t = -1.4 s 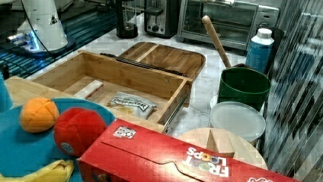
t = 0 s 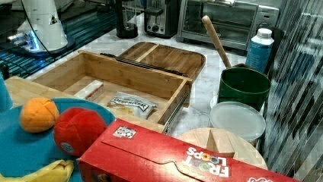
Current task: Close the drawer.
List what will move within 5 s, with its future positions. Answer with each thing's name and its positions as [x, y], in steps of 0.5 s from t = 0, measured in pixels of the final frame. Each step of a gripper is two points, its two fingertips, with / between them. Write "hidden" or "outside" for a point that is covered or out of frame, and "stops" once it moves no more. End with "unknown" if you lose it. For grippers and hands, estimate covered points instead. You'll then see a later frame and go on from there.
wooden drawer with black handle: [116, 93] [116, 93] [116, 93] [116, 93] [116, 93] [115, 93] [111, 97] [98, 108] [78, 125] [69, 132] [68, 134]
small white and red box: [89, 93] [89, 93] [89, 93] [89, 93] [89, 93] [88, 93] [84, 97] hidden hidden hidden hidden
black robot gripper: outside outside outside [124, 34]/[164, 43] [130, 48]/[152, 53] [135, 63]/[139, 64] [134, 67]/[138, 68] [125, 80]/[129, 81] [111, 97]/[115, 99] [105, 105]/[109, 107] [104, 106]/[109, 107]

